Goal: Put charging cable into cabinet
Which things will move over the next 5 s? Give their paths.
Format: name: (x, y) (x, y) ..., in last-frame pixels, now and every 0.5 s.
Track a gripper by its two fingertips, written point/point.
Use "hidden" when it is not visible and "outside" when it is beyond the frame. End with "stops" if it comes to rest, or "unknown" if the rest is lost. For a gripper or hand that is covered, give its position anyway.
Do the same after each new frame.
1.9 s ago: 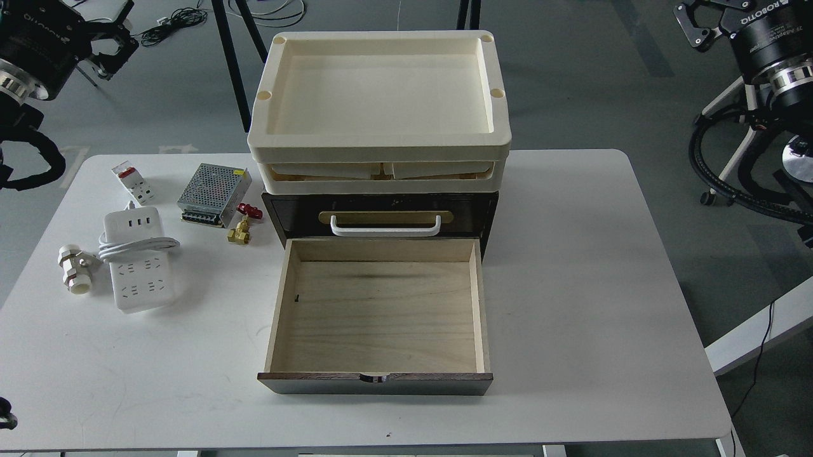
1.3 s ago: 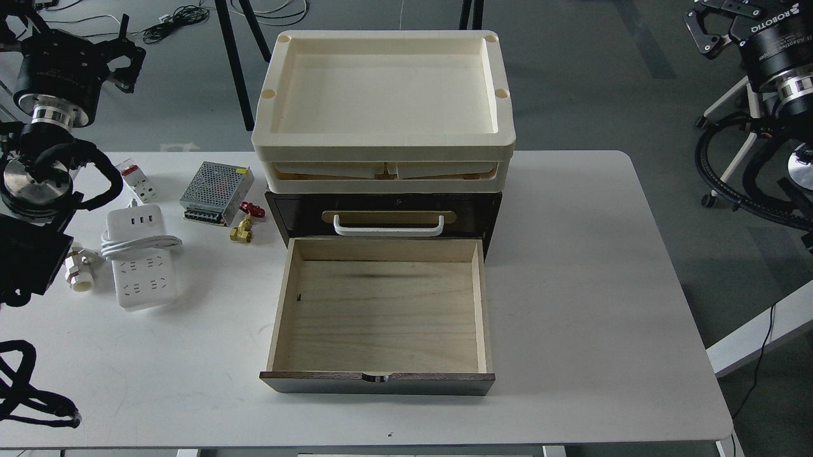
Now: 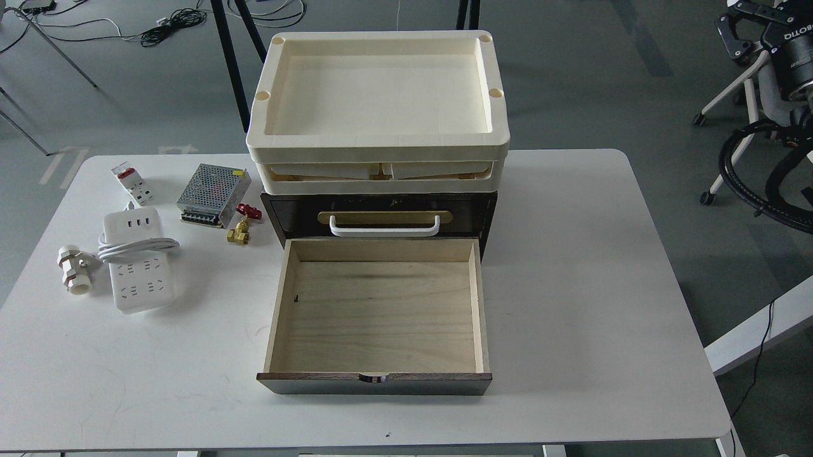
robot's left gripper: outside outside (100, 72)/(59, 74) (140, 207)/(97, 186) (136, 235)/(95, 205) (148, 249)/(111, 219) (143, 251)/(111, 224) (145, 249)/(119, 226) (147, 248)/(125, 228) (138, 247)/(120, 231) (136, 242)/(126, 233)
robot's right gripper: outside outside outside outside/(753, 17) outside/(753, 17) outside/(754, 21) outside/(750, 22) outside/(752, 25) stops

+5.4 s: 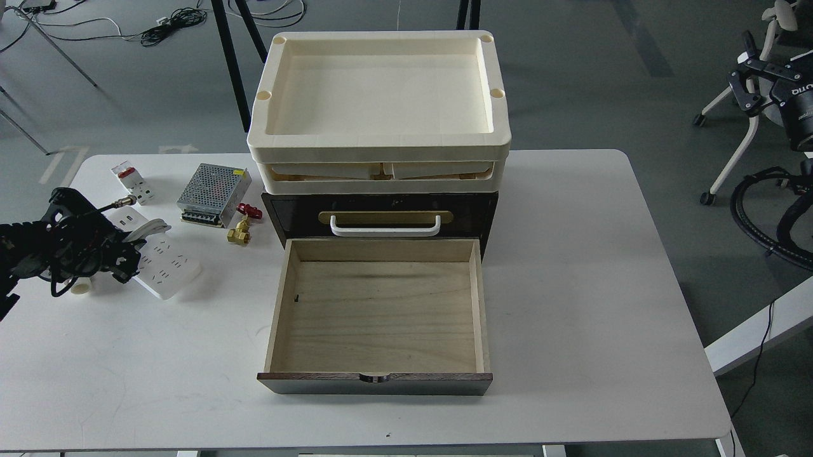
white power strip with coiled cable: (149, 251) (139, 240) (75, 208) (27, 220) (111, 275) (212, 291) (302, 287) (355, 285) (355, 289) (354, 289) (357, 307)
robot's left gripper: (135, 236)/(132, 234) (123, 227)/(121, 226) (72, 188)/(70, 187) outside (82, 247)/(79, 246) (240, 279)/(238, 278) (327, 267)/(325, 266) (333, 270)/(331, 270) (336, 276)/(335, 276) (334, 273)/(329, 273) (337, 274)/(326, 273)
robot's right gripper: outside/(753, 30) outside/(753, 30) outside/(758, 26) outside/(759, 25) outside/(758, 26) outside/(763, 33) outside/(765, 35) outside/(760, 36) outside/(757, 43) stops

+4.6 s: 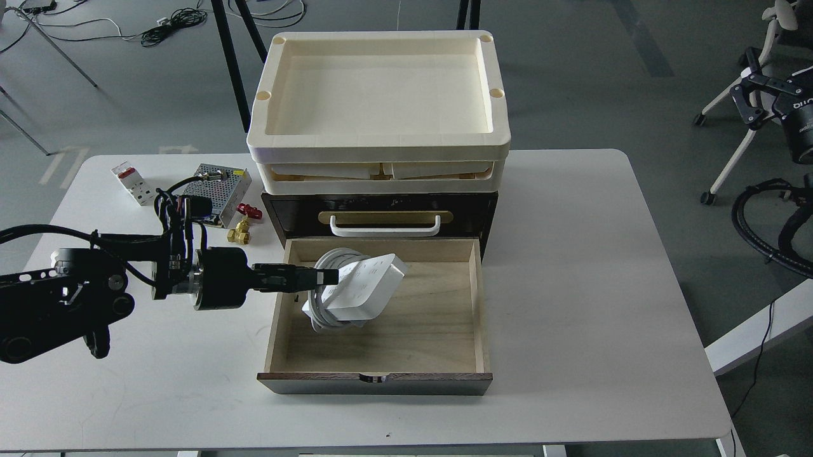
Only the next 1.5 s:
white power strip with coiled cable: (354, 288) (358, 315) (352, 322) (351, 322)
robot's left gripper: (334, 273)/(328, 273) (338, 274)/(326, 273) (299, 221)/(283, 228) (141, 16)/(168, 64)
robot's right gripper: outside/(756, 47) outside/(756, 48) outside/(759, 42) outside

